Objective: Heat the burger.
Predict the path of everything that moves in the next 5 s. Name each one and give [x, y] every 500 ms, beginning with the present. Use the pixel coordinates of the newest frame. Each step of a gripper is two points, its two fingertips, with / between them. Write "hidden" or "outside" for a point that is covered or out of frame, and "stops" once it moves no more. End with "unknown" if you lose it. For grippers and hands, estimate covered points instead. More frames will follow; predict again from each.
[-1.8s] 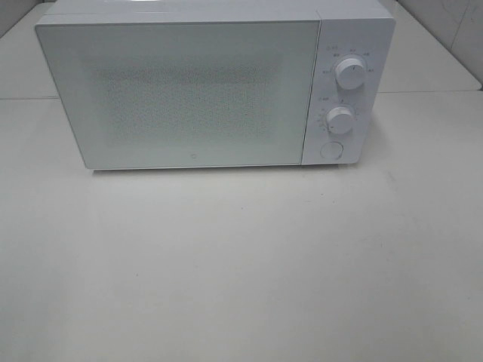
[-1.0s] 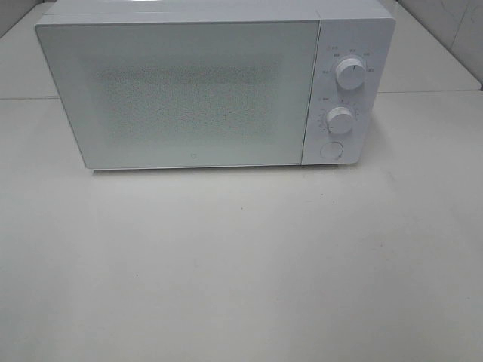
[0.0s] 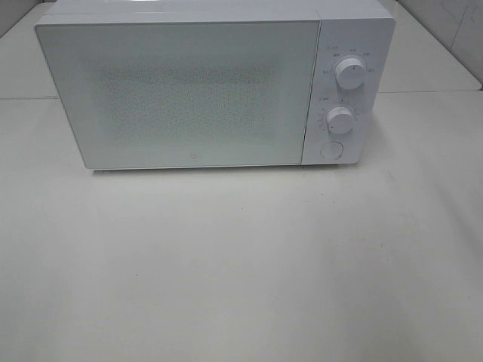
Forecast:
black robot gripper: outside [415, 121]/[414, 127] [373, 137]/[371, 143] [336, 155]/[334, 162] [331, 162]/[328, 168] [357, 153]/[356, 159] [354, 168]/[354, 174] [347, 162]/[347, 168] [341, 156]/[341, 162] [335, 150]/[335, 155] [334, 148]/[334, 153]

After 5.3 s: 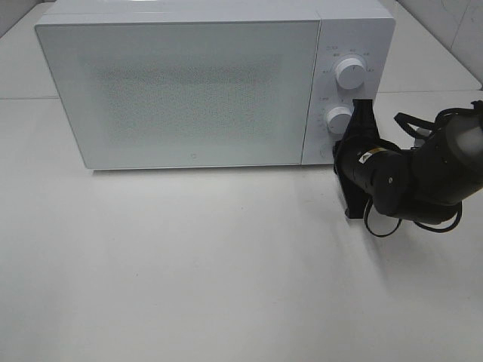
white microwave door: [185, 94] [185, 94] [185, 94] [169, 121] [141, 154] [122, 164] stops
black robot gripper: [336, 146]/[336, 152] [331, 146]/[331, 151] [328, 147]/[328, 152] [327, 147]/[327, 152] [326, 147]/[326, 152] [327, 146]/[327, 151] [331, 143]/[331, 148] [331, 138]/[331, 143] [319, 136]/[315, 143] [291, 143]/[281, 154] [315, 135]/[313, 166]

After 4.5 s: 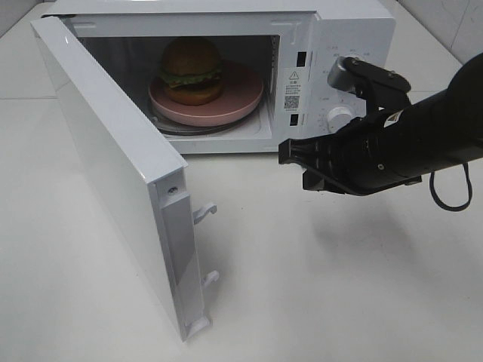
black robot gripper: [291, 143]/[281, 154] [315, 135]/[313, 166] [340, 126]/[344, 178] [341, 112]/[352, 187] [305, 91]/[326, 191] [276, 66]/[294, 168] [250, 60]/[268, 154] [232, 64]/[246, 149] [219, 69]/[230, 146] [221, 75]/[230, 146] [224, 102]/[228, 132]

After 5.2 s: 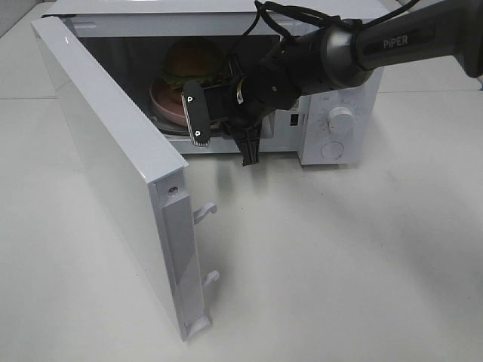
pink plate: [208, 95] [210, 93] [209, 99] [208, 110] [208, 117] [208, 123] [224, 135] [249, 147] [292, 155] [345, 171] [417, 171]
burger with lettuce: [195, 72] [198, 69] [197, 75] [195, 84] [194, 89] [192, 93] [209, 103] [234, 112] [275, 112] [319, 124] [403, 126]
black robot gripper: [225, 113]/[227, 126] [225, 115]/[226, 123] [226, 121]/[227, 129] [229, 131]/[230, 140] [236, 138]/[237, 147] [244, 146]/[245, 155] [265, 158]/[266, 168] [295, 173]/[294, 183] [342, 186]/[340, 198] [385, 217]/[390, 233] outside

